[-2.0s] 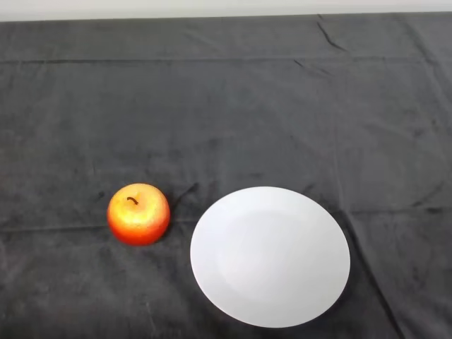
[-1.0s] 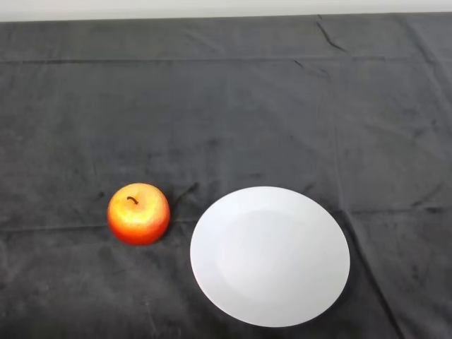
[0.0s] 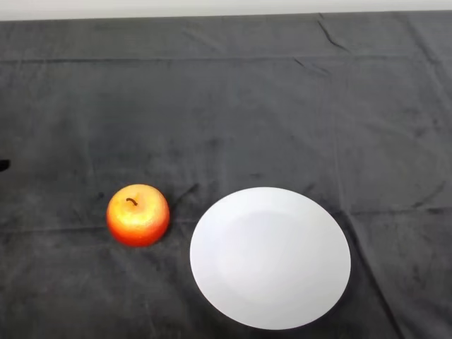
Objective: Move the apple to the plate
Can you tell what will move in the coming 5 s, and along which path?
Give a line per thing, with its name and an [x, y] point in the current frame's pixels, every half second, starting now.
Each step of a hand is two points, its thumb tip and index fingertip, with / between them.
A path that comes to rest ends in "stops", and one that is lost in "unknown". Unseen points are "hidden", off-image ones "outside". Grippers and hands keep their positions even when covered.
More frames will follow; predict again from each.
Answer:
red-yellow apple: [138, 215] [138, 215] [138, 215] [138, 215] [137, 213] [133, 196] [178, 187] [241, 206] [264, 222] [273, 225] [273, 225]
black robot hand: [8, 164]/[0, 49] [100, 214]/[37, 79] [133, 239]/[101, 106] [160, 266]/[144, 137] [163, 243]/[173, 184] [162, 228]/[167, 166] [207, 218]/[213, 156] [266, 244]/[282, 179] [285, 263]/[309, 203] [282, 273]/[306, 153] [246, 246]/[254, 112]

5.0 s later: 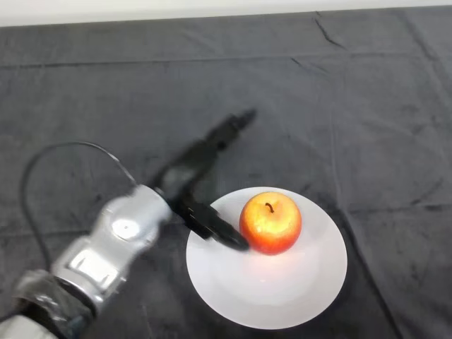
black robot hand: [246, 246]/[254, 112] [155, 180]/[110, 30] [51, 155]/[0, 21] outside outside outside outside outside outside outside outside

